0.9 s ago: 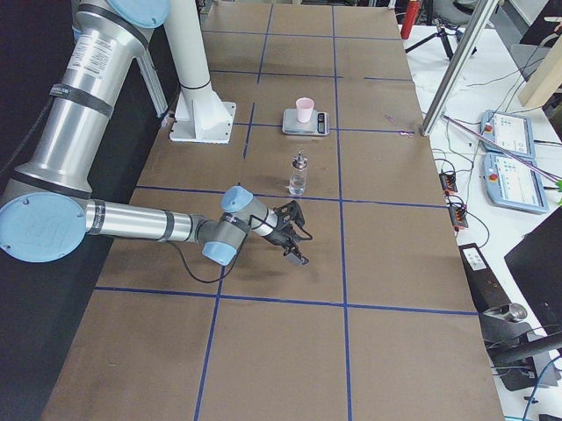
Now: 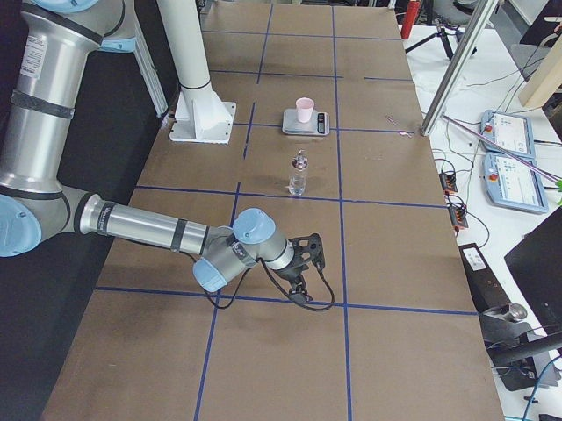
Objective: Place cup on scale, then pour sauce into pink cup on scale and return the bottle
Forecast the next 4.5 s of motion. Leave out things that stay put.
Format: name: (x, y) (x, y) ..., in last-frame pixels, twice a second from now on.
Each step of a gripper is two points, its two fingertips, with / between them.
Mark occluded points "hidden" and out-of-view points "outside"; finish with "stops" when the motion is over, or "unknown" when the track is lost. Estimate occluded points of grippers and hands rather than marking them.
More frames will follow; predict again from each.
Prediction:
robot's right gripper: (306, 270)/(309, 298) (304, 261)/(306, 290) (294, 266)/(293, 296) (275, 287)/(276, 318) (282, 274)/(283, 305) stops

